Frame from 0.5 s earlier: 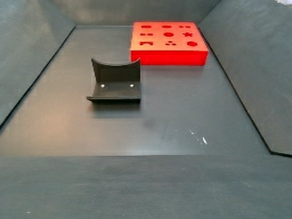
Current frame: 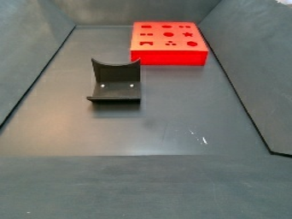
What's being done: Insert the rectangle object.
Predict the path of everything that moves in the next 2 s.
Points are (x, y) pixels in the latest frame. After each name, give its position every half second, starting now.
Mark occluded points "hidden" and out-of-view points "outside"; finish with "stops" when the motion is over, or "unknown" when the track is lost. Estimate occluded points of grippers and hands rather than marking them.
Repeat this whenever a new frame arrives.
blue rectangular peg: hidden hidden (144, 10) (146, 11) (149, 13)

